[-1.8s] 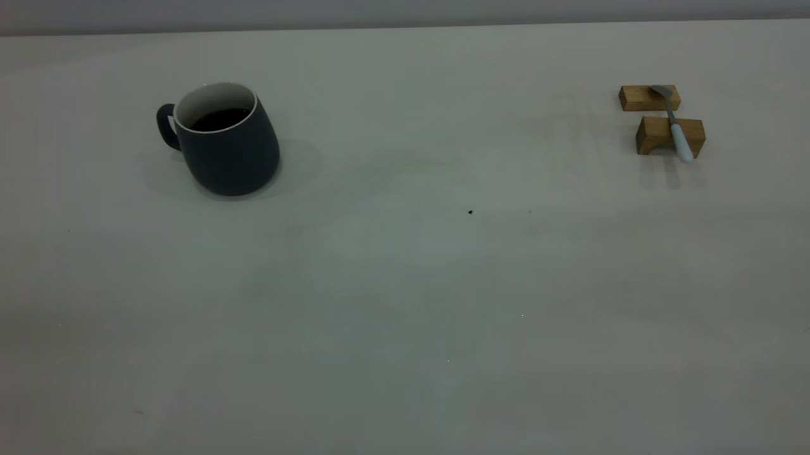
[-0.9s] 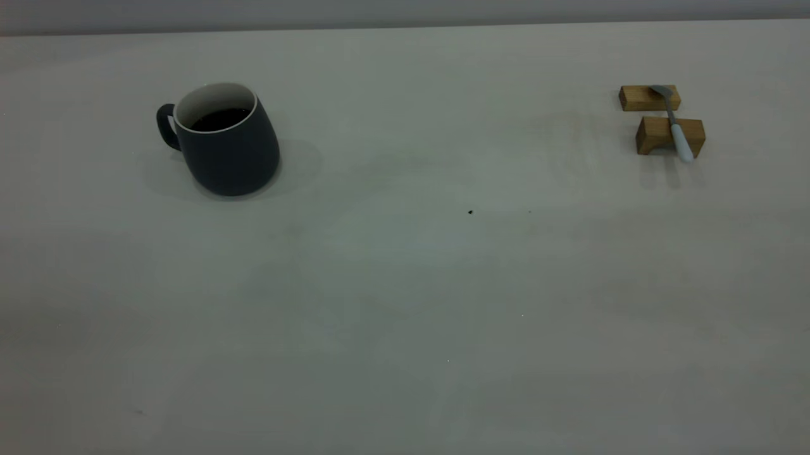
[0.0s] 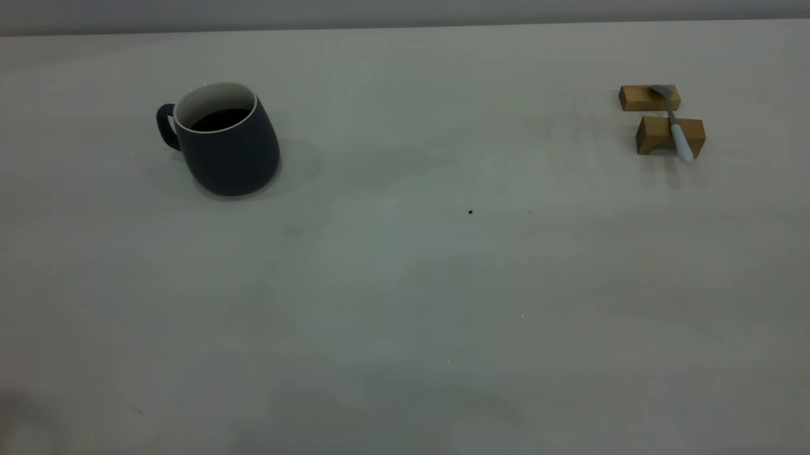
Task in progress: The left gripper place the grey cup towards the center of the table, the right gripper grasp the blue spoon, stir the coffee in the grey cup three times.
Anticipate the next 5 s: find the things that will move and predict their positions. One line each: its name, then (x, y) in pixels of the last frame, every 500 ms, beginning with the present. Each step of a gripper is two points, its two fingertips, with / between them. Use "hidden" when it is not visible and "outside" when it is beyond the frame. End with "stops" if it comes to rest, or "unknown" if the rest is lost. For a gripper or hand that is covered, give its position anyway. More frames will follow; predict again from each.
dark grey cup of coffee: (224, 139) (224, 139) (224, 139) (224, 139) (225, 139) (246, 138) (331, 141) (403, 141) (436, 141) (444, 142) (444, 142)
robot's left gripper: outside outside (70, 11)/(81, 63) (142, 73)/(136, 117) (169, 111)/(160, 148) (190, 124)/(187, 137) (278, 127)/(275, 141) (358, 124)/(357, 139) (397, 127)/(397, 143) (403, 113)/(401, 156) outside/(404, 9)

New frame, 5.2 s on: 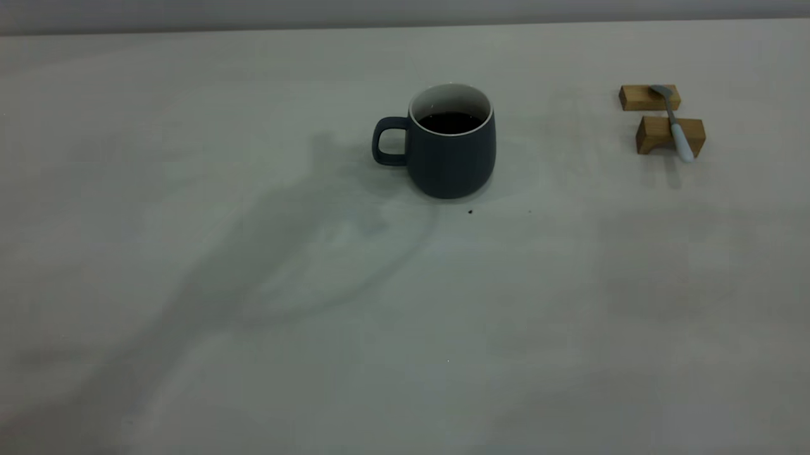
robot's right gripper: outside outside outside outside outside outside outside outside outside outside (794, 62)/outside

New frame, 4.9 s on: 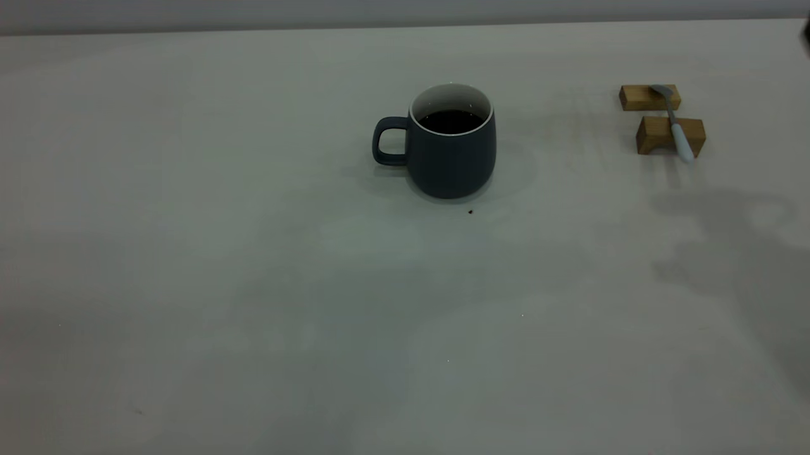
spoon with light blue handle: (675, 123) (675, 123) (675, 123) (676, 123) (675, 103) hidden hidden (425, 14) (415, 65) (417, 89) (434, 100)
robot's right gripper: outside (706, 122)/(764, 114) (668, 149)/(717, 140) (664, 159)/(711, 148) (688, 158)/(699, 155) (621, 28)/(634, 33) outside outside (388, 2)/(393, 14) (401, 52)/(404, 63) (415, 59)/(416, 69)

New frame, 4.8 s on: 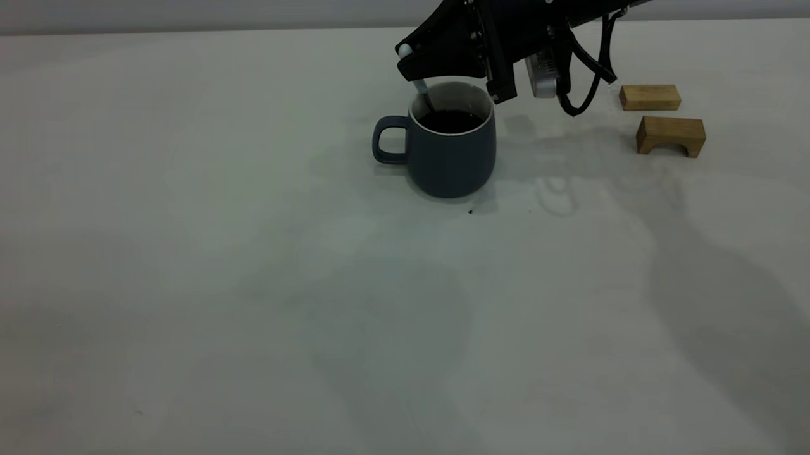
spoon with light blue handle: (425, 99) (452, 102) (453, 99) (455, 105) (430, 85) (460, 106) (453, 107) (445, 107) (441, 109) (451, 116) (460, 122)
robot's right gripper: (406, 57)/(408, 68) (429, 66)/(429, 74) (408, 35)/(408, 44) (437, 67)/(439, 75) (410, 40)/(412, 51) (442, 70)/(444, 78) (404, 46)/(404, 56) (423, 70)/(425, 79) (440, 83)/(447, 101) (452, 91)/(484, 139) outside

